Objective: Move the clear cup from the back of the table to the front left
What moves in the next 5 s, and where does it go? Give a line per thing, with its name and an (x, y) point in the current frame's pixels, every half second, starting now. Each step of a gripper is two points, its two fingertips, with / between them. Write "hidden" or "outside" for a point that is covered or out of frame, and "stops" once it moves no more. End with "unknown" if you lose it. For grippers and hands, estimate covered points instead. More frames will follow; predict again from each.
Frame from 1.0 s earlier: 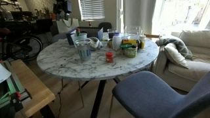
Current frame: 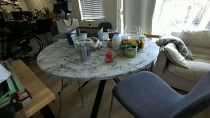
gripper: (67, 20)/(59, 21) (83, 10)/(73, 12) (97, 8)/(87, 11) (106, 16)/(97, 20) (109, 21)/(100, 24) (109, 20)/(100, 24) (107, 23)/(99, 26) (109, 26)/(101, 29) (110, 28)/(104, 31) (110, 32)/(106, 33) (110, 33)/(109, 34)

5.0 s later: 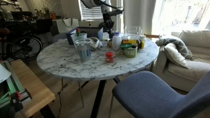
clear plastic cup with dark contents: (113, 34) (113, 32) (111, 26) (104, 19) (90, 19) (79, 23) (68, 27) (62, 30) (60, 33) (58, 35) (60, 38)
gripper: (110, 33)/(109, 34) (110, 31)/(110, 31) (107, 23)/(107, 23) (100, 15)/(99, 15) (87, 16)/(87, 16) (75, 20)/(75, 20) (67, 23)/(67, 23) (60, 26)/(60, 26) (61, 30)/(61, 30) (58, 32)/(59, 32) (61, 34)/(61, 34)

